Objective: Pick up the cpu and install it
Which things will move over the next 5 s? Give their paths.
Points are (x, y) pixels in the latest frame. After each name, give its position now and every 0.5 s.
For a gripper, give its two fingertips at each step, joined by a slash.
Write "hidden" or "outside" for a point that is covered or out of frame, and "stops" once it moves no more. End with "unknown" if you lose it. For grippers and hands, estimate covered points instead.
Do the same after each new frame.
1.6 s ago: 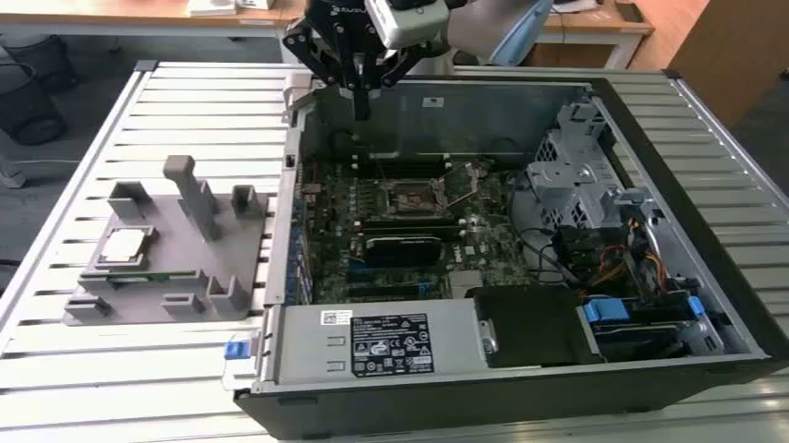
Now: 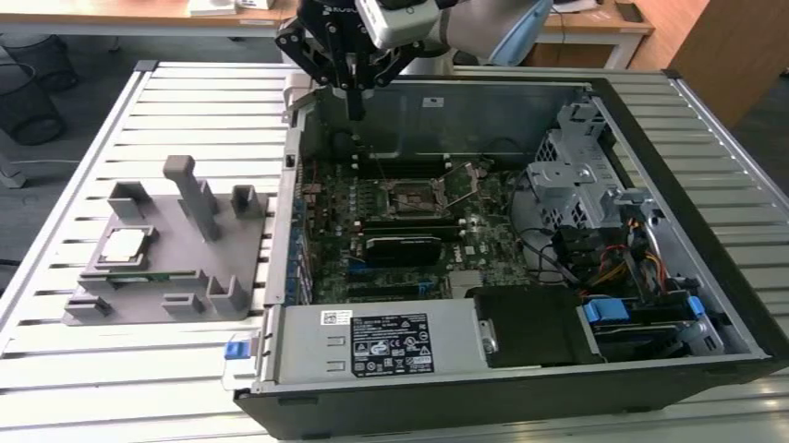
gripper: (359, 122)/(358, 122) (353, 122)/(352, 122) (347, 122)/(345, 122) (341, 122)/(339, 122) (335, 122)/(334, 122) (329, 122)/(327, 122) (320, 122)/(318, 122) (307, 121)/(306, 121) (294, 121)/(293, 121) (285, 121)/(284, 121) (277, 121)/(276, 121)

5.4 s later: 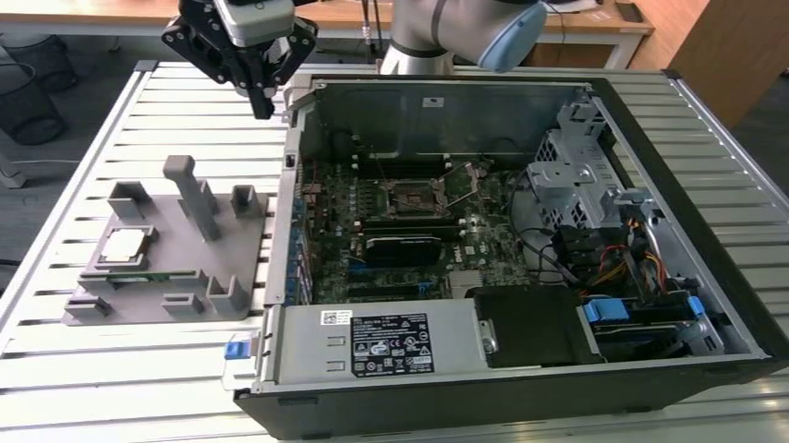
gripper: (270, 121)/(269, 121) (263, 121)/(261, 121) (255, 121)/(254, 121) (247, 121)/(246, 121) (239, 121)/(238, 121) (231, 121)/(230, 121) (222, 121)/(221, 121) (214, 121)/(212, 121) (205, 121)/(204, 121) (197, 121)/(196, 121) (188, 121)/(187, 121)

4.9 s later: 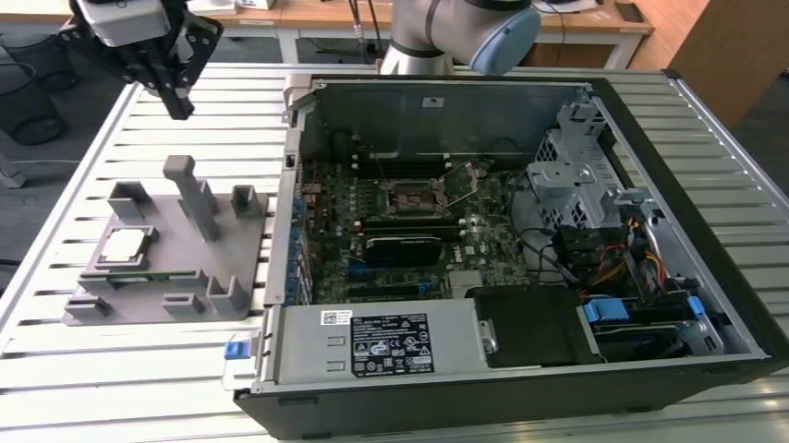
gripper: (190, 121)/(189, 121) (180, 121)/(178, 121) (166, 122)/(164, 122) (152, 126)/(150, 126) (140, 127)/(139, 127) (128, 128)/(126, 128) (112, 130)/(110, 130) (95, 133)/(93, 132) (78, 135)/(76, 135) (61, 136)/(59, 136) (48, 137)/(47, 137)

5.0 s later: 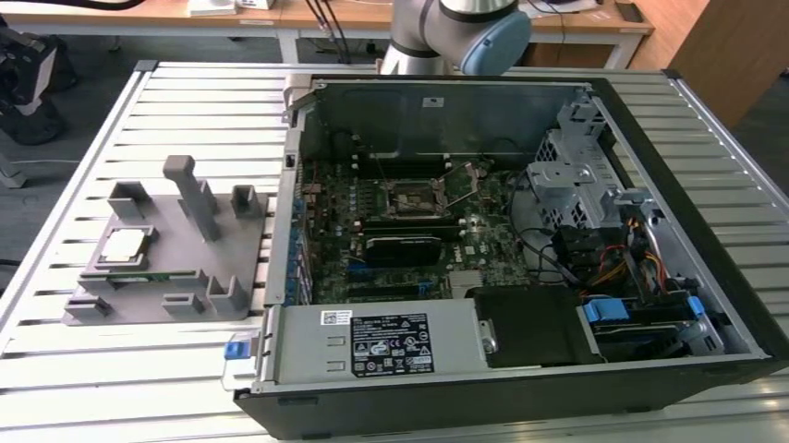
gripper: (48, 137)/(47, 137) (42, 138)/(41, 138) (43, 140)/(41, 140) (46, 145)/(45, 145) (50, 153)/(48, 153) (52, 160)/(51, 160) (55, 166)/(53, 166) (57, 170)/(55, 170) (59, 176)/(57, 176) (68, 184)/(47, 182) (78, 190)/(40, 188)

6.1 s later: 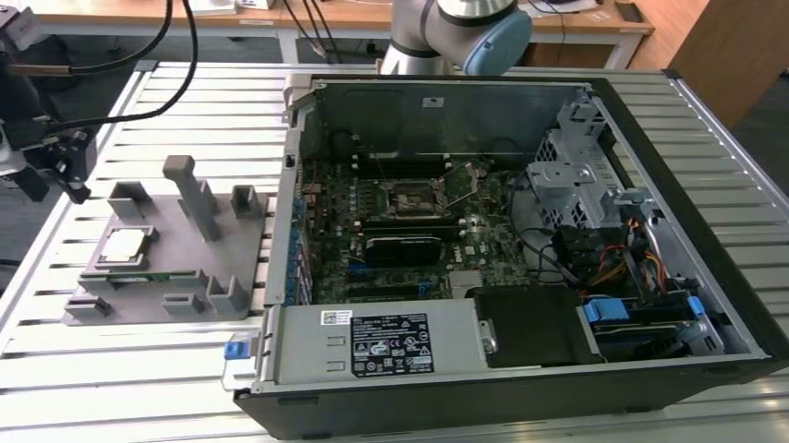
gripper: (85, 202)/(48, 200) (89, 207)/(52, 205) (92, 210)/(55, 210) (100, 211)/(64, 211) (104, 212)/(68, 212) (114, 214)/(67, 215) (121, 217)/(65, 218) (125, 222)/(70, 223) (130, 225)/(75, 226) (134, 229)/(81, 230) (137, 234)/(85, 235)

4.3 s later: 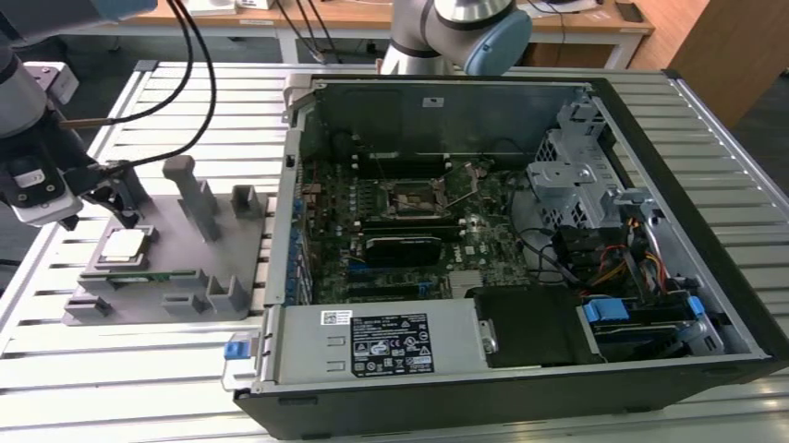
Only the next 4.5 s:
gripper: (132, 227)/(79, 228) (136, 232)/(83, 233) (139, 236)/(87, 237) (141, 239)/(90, 241) (143, 242)/(92, 243) (145, 244)/(95, 245) (148, 246)/(98, 247) (150, 248)/(101, 249) (146, 250)/(108, 250) (143, 248)/(108, 248)

